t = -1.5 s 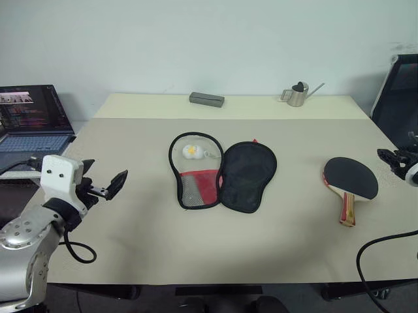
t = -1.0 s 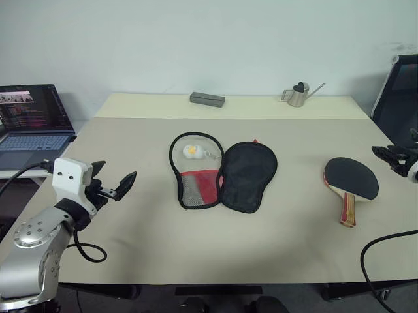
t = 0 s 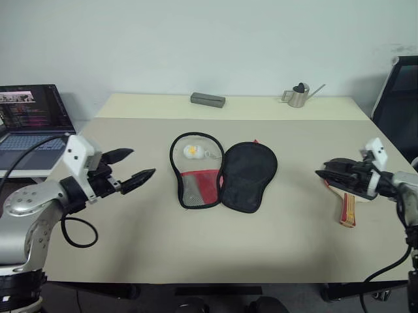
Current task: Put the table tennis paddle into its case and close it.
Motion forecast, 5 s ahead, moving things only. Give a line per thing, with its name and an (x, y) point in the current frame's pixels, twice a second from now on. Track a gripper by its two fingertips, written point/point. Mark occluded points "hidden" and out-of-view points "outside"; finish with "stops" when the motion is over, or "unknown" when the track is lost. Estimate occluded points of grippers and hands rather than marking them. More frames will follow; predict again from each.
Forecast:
red and black paddle case: (223, 172) (223, 172) (223, 172) (220, 172) (219, 172) (217, 172) (215, 173) (222, 173) stops
left gripper: (134, 151)/(156, 170) (144, 150)/(163, 171) (155, 149)/(169, 173) (161, 149)/(173, 174) (160, 150)/(173, 175) (159, 152)/(173, 177) (160, 157)/(173, 182) (163, 158)/(174, 184) (166, 162)/(176, 186) (168, 162)/(178, 188) (172, 156)/(183, 181)
right gripper: (315, 171)/(323, 164) (295, 170)/(302, 165) (275, 169)/(281, 166) (264, 167)/(268, 166) (262, 168)/(266, 168) (261, 172)/(264, 171) (263, 169)/(265, 168) (265, 160)/(267, 158) (261, 152)/(263, 150) (259, 148)/(263, 145) (274, 140)/(282, 131)

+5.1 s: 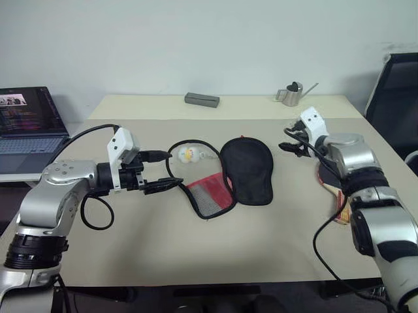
table tennis paddle: (345, 183) (344, 180) (343, 177) (342, 174) (338, 167) (334, 160) (305, 153) (271, 154) (243, 155) (240, 156) (239, 156)
red and black paddle case: (223, 174) (223, 173) (222, 171) (221, 170) (221, 170) (220, 169) (220, 169) (219, 169) (218, 169) stops
white duck keychain: (189, 156) (189, 154) (188, 153) (187, 152) (186, 151) (185, 150) (185, 150) (184, 150) stops
left gripper: (172, 155)/(184, 180) (190, 155)/(197, 181) (207, 154)/(210, 182) (221, 153)/(221, 183) (213, 150)/(214, 179) (204, 147)/(206, 175) (188, 145)/(194, 172) (177, 143)/(184, 170) (167, 142)/(176, 168) stops
right gripper: (278, 145)/(287, 132) (296, 160)/(311, 151) (314, 175)/(334, 170) (329, 186)/(352, 185) (330, 182)/(347, 181) (331, 177)/(342, 176) (304, 171)/(314, 170) (271, 171)/(281, 170) (244, 172)/(254, 170) (240, 171)/(253, 169) (238, 162)/(261, 156)

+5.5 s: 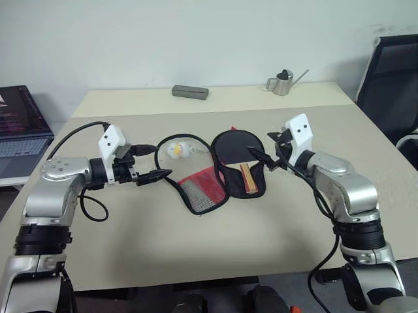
red and black paddle case: (214, 169) (217, 168) (219, 167) (220, 167) (230, 163) (245, 161) stops
left gripper: (159, 149)/(172, 171) (154, 156)/(168, 175) (158, 160)/(173, 176) (167, 157)/(183, 173) (194, 143)/(209, 160) (228, 132)/(241, 152) (214, 131)/(225, 152) (183, 138)/(195, 159) (171, 135)/(186, 155) (169, 136)/(184, 156) (166, 146)/(179, 167)
right gripper: (247, 147)/(267, 134) (249, 160)/(265, 143) (248, 165)/(263, 147) (249, 165)/(264, 148) (253, 167)/(268, 149) (259, 171)/(275, 154) (262, 168)/(281, 156) (259, 166)/(277, 161) (255, 167)/(269, 164) (254, 167)/(260, 165) (254, 169)/(257, 167)

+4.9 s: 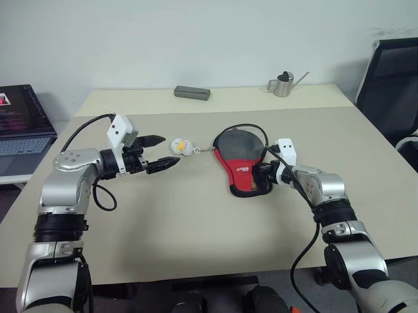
table tennis paddle: (240, 156) (238, 160) (238, 169) (240, 181) (243, 192) (244, 200) stops
red and black paddle case: (242, 160) (240, 164) (240, 174) (242, 187) (245, 200) (246, 208) (245, 210) stops
white duck keychain: (183, 147) (182, 147) (185, 149) (192, 152) (197, 156) (201, 158) stops
left gripper: (166, 139)/(180, 158) (166, 166)/(175, 189) (174, 181)/(181, 206) (184, 195)/(188, 224) (191, 208)/(193, 239) (192, 213)/(193, 245) (191, 214)/(192, 246) (191, 215)/(191, 247) (188, 205)/(193, 234) (184, 181)/(197, 203) (168, 160)/(185, 177)
right gripper: (255, 168)/(258, 166) (251, 172)/(255, 170) (251, 181)/(254, 179) (254, 195)/(257, 192) (257, 207)/(260, 205) (258, 217)/(261, 215) (255, 219)/(259, 215) (251, 220)/(257, 215) (255, 212)/(271, 199) (240, 200)/(253, 181) (218, 195)/(231, 177)

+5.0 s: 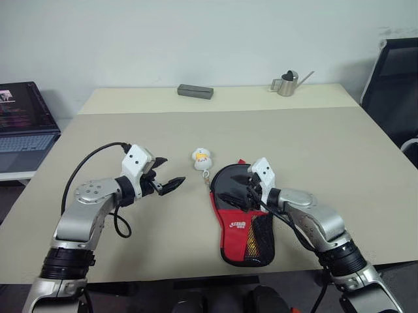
white duck keychain: (201, 160) (201, 160) (201, 160) (201, 160) (204, 161) (207, 161) (213, 164) (208, 166) (216, 156) (219, 156) (221, 151)
left gripper: (168, 160)/(185, 177) (172, 156)/(191, 169) (185, 155)/(204, 164) (192, 153)/(209, 159) (195, 160)/(213, 166) (199, 161)/(216, 168) (206, 164)/(219, 170) (201, 164)/(214, 172) (209, 156)/(219, 161) (214, 155)/(222, 162) (217, 147)/(224, 156)
right gripper: (218, 195)/(231, 177) (217, 190)/(234, 175) (218, 193)/(235, 177) (222, 194)/(239, 177) (223, 195)/(240, 179) (223, 196)/(240, 181) (222, 196)/(240, 181) (221, 197)/(238, 182) (217, 196)/(236, 182) (216, 198)/(235, 183) (216, 202)/(235, 186)

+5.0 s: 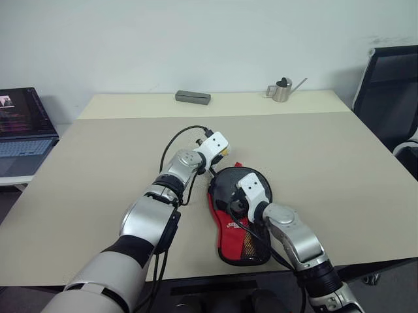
table tennis paddle: (240, 205) (242, 207) (244, 209) (244, 211) (245, 213) (244, 215) (242, 213) (241, 211) (244, 211) stops
red and black paddle case: (241, 214) (242, 215) (244, 217) (245, 219) (245, 222) (244, 223) (243, 222) (242, 220) (245, 220) stops
white duck keychain: (221, 151) (220, 149) hidden hidden hidden hidden hidden (233, 151) (243, 156) stops
left gripper: (217, 147)/(224, 156) (216, 146)/(222, 155) (216, 145)/(221, 153) (229, 144)/(233, 152) (246, 148)/(248, 156) (257, 158)/(259, 166) (241, 145)/(248, 162) (206, 137)/(217, 149) (187, 151)/(200, 166) (194, 164)/(206, 179) (226, 171)/(236, 192)
right gripper: (216, 202)/(235, 186) (217, 205)/(236, 190) (218, 207)/(238, 192) (219, 211)/(239, 195) (218, 213)/(239, 197) (217, 215)/(238, 199) (215, 213)/(236, 197) (218, 209)/(236, 192) (236, 205)/(251, 187) (256, 187)/(267, 165) (275, 180)/(286, 158)

